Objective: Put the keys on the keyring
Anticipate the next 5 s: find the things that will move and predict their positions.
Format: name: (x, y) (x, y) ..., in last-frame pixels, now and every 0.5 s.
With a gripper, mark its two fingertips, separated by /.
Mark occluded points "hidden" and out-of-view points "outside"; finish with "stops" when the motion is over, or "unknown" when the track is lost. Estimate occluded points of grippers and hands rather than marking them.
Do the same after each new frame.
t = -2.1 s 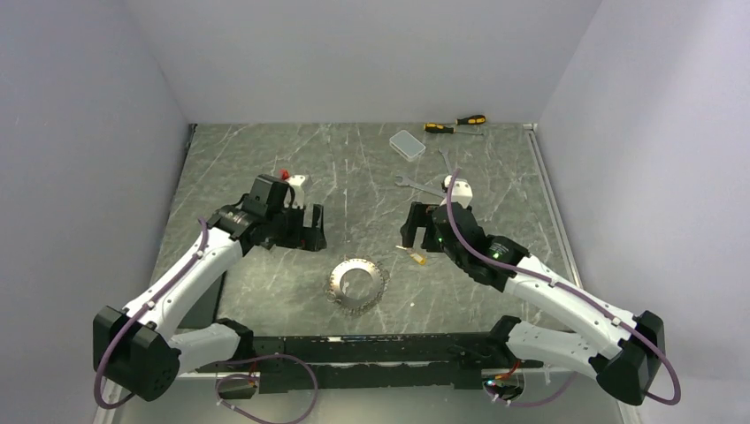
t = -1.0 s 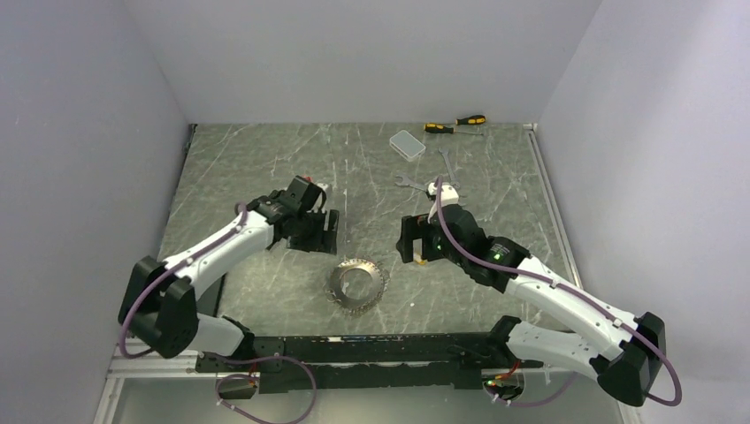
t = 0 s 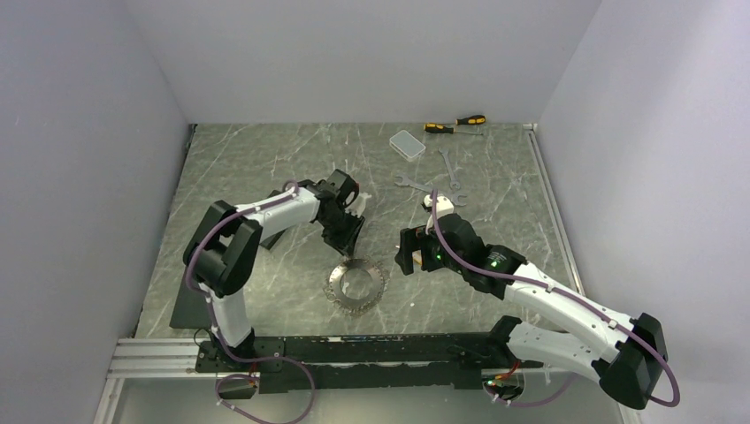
metal disc with small keyrings: (356, 285) (357, 286) (356, 286) (356, 287) (358, 288) (359, 282) (360, 275) (361, 262) stops
robot's left gripper: (346, 254)/(352, 257) (350, 256)/(353, 258) (349, 243)/(360, 250) (351, 257)/(357, 261) (353, 259)/(354, 259) (354, 257)/(354, 257) (358, 246)/(358, 246) (364, 234)/(364, 234) (361, 230)/(361, 230) (357, 236)/(357, 236) (355, 236)/(355, 236)
robot's right gripper: (397, 257)/(428, 248) (397, 257)/(428, 249) (397, 258)/(428, 249) (398, 259)/(428, 250) (398, 260)/(429, 251) (398, 259)/(429, 250) (397, 254)/(424, 242) (391, 257)/(412, 234) (383, 252)/(402, 224) (371, 253)/(378, 234) (363, 247)/(368, 232)

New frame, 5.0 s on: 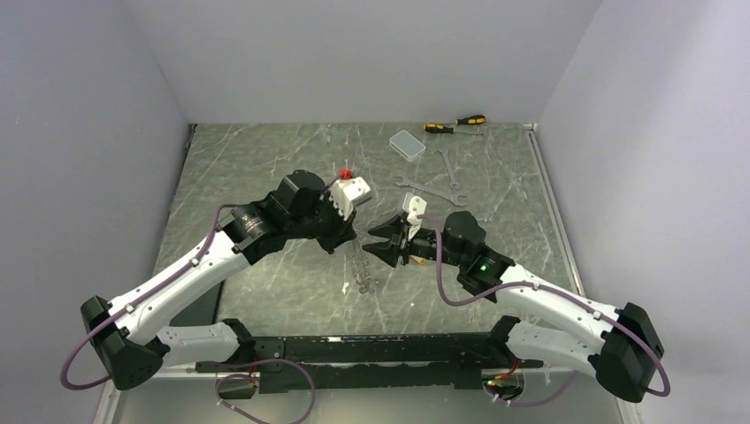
metal disc with small keyrings: (360, 262) (356, 259) (357, 259) (356, 261) (356, 263) (353, 258) (353, 258) (351, 251) (348, 253) (359, 247) (363, 243)
robot's left gripper: (355, 235)/(355, 235) (355, 236)/(355, 236) (353, 239)/(353, 239) (349, 238)/(351, 240) (327, 217)/(347, 247) (333, 226)/(345, 263) (333, 235)/(338, 255) (339, 229)/(344, 240) (343, 226)/(347, 236) (333, 217)/(349, 255) (332, 216)/(353, 249)
robot's right gripper: (362, 246)/(368, 232) (358, 244)/(361, 235) (355, 240)/(356, 238) (352, 240)/(352, 239) (358, 246)/(359, 246) (359, 240)/(359, 240) (354, 235)/(354, 235) (352, 231)/(352, 231) (352, 230)/(352, 229) (360, 224)/(360, 223) (366, 214)/(366, 214)

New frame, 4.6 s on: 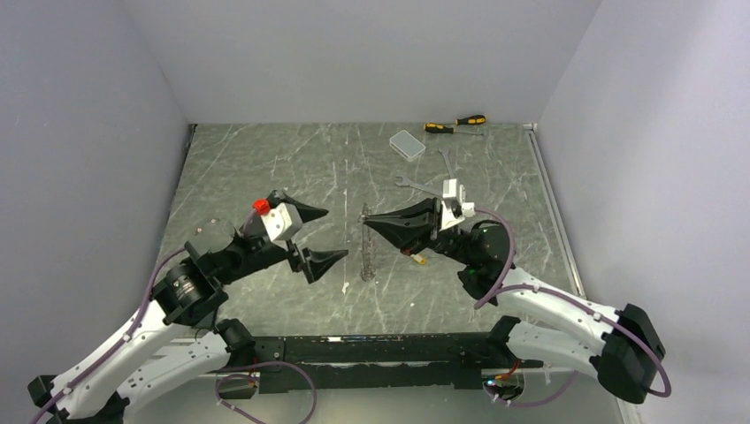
robot's left gripper: (329, 212)/(348, 248) (329, 218)/(349, 253) (334, 231)/(346, 264) (353, 230)/(359, 247) (365, 230)/(367, 243) (365, 229)/(367, 239) (366, 228)/(368, 237) (371, 230)/(371, 230) (370, 223)/(375, 242) stops
robot's right gripper: (365, 218)/(365, 218) (367, 217)/(367, 217) (374, 232)/(374, 231) (373, 235)/(373, 234) (373, 235)/(373, 234) (371, 235)/(371, 234) (371, 232)/(371, 231) (372, 228)/(372, 228) (373, 235)/(373, 234) stops

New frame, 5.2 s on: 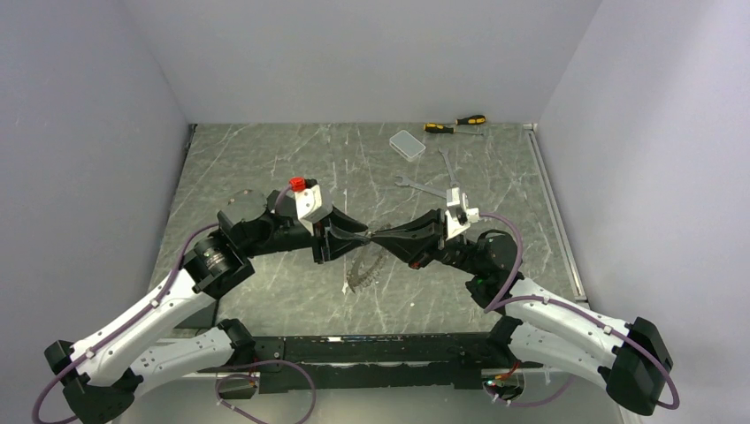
metal disc with small keyrings: (369, 258) (365, 258) (367, 257) (366, 255) (362, 253) (361, 258) (359, 259) (358, 258) (363, 265) (363, 259) (358, 247)
robot's left gripper: (367, 228)/(370, 239) (364, 228)/(367, 237) (368, 232)/(368, 234) (368, 234)/(368, 234) (367, 232)/(367, 232) (365, 238)/(365, 238) (365, 238)/(365, 238) (366, 239)/(366, 239) (363, 225)/(368, 253) (349, 237)/(357, 262) (357, 246)/(361, 254)

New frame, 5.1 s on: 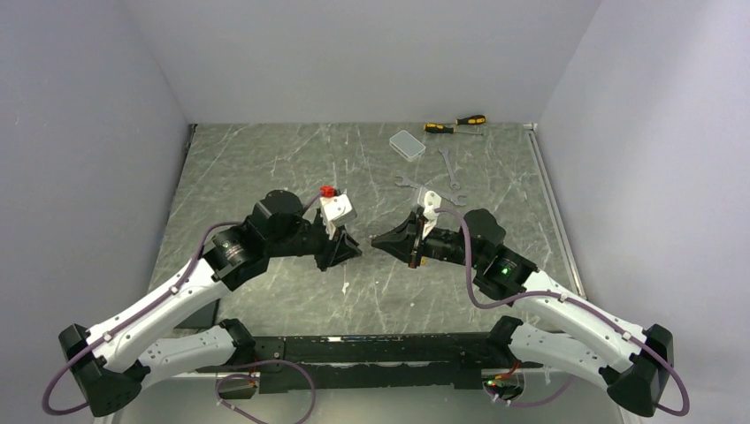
metal disc with small keyrings: (357, 245) (356, 242) (355, 248) (365, 262) (373, 269) (365, 265) (370, 265) stops
robot's right gripper: (371, 242)/(371, 242) (370, 237)/(370, 236) (361, 234)/(362, 234) (362, 238)/(363, 237) (371, 251)/(371, 251) (374, 251)/(374, 250) (375, 249)/(376, 249) (371, 250)/(371, 250) (370, 250)/(370, 250) (375, 261)/(381, 241) (369, 258)/(373, 244)

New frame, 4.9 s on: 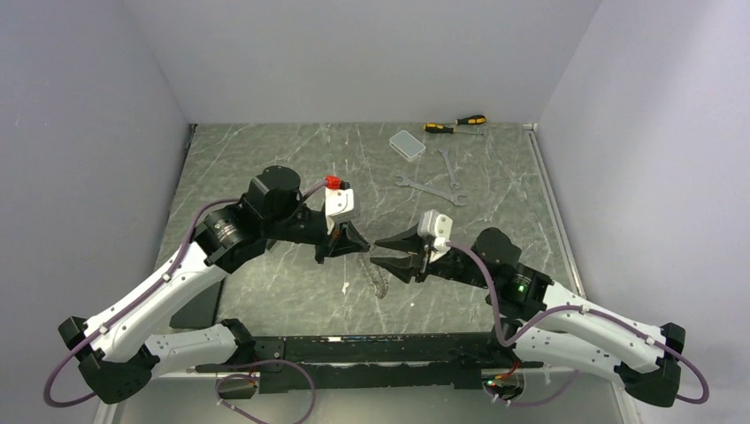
robot's right gripper: (370, 258)/(374, 243) (368, 257)/(371, 247) (369, 251)/(370, 250) (369, 250)/(369, 250) (372, 249)/(372, 249) stops

